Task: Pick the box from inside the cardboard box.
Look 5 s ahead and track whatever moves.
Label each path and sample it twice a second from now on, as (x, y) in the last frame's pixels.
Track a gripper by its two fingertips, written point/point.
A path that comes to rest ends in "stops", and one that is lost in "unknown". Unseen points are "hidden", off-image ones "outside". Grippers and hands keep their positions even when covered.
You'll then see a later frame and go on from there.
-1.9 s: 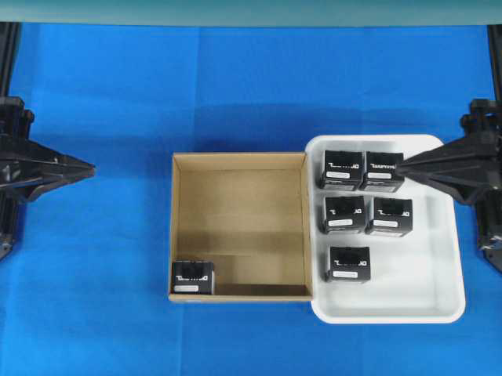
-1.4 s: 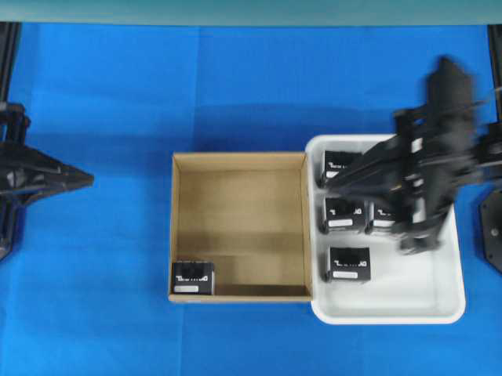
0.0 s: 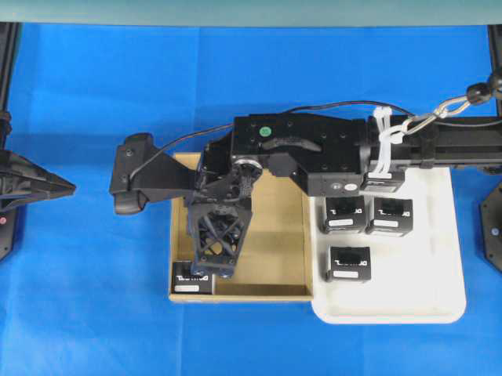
small black box with white label: (193, 278) (193, 278) (193, 278) (193, 278) (193, 278) (193, 276) (193, 254) (194, 233) (195, 220) stops
robot's left gripper: (65, 183)/(65, 184) (61, 182)/(61, 182) (59, 186)/(59, 187) (59, 189)/(59, 189) (58, 188)/(58, 188) (58, 189)/(58, 189) (57, 188)/(57, 188) (56, 188)/(56, 188) (56, 188)/(56, 188) (54, 187)/(54, 187) (49, 184)/(48, 184)
robot's right gripper: (198, 240)/(198, 240) (192, 257)/(194, 243) (185, 286)/(192, 235) (181, 290)/(190, 241) (181, 296)/(190, 248) (183, 290)/(192, 243) (185, 265)/(195, 220) (185, 236)/(198, 193) (186, 226)/(198, 184) (177, 221)/(189, 175) (187, 199)/(190, 142)

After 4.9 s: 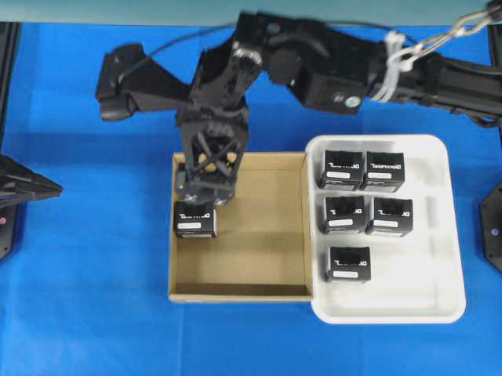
small black box with white label: (195, 219) (195, 219) (195, 219) (195, 219) (195, 219) (195, 219) (195, 219) (197, 219) (197, 208) (207, 175) (234, 150)
robot's right gripper: (185, 208)/(189, 154) (182, 190)/(183, 129) (187, 218)/(187, 162) (202, 245)/(201, 192) (195, 244)/(194, 193) (193, 239)/(192, 189) (192, 241)/(192, 192) (190, 235)/(190, 205) (193, 229)/(193, 198) (198, 189)/(197, 153) (225, 169)/(224, 126)

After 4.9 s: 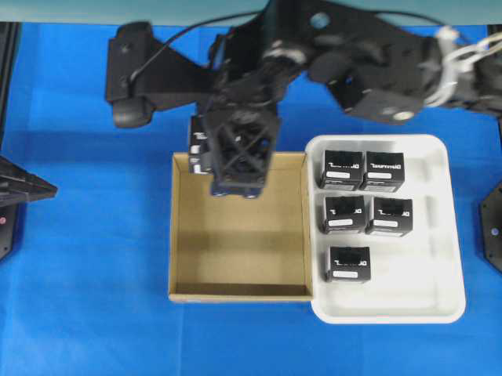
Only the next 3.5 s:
small black box with white label: (217, 146) (300, 167) (373, 222) (400, 256) (398, 264) (397, 268) stops
robot's right gripper: (209, 172)/(209, 130) (293, 196)/(293, 153) (365, 243)/(366, 204) (402, 276)/(399, 240) (406, 282)/(403, 248) (397, 284)/(394, 251) (395, 292)/(391, 243) (395, 293)/(391, 242)

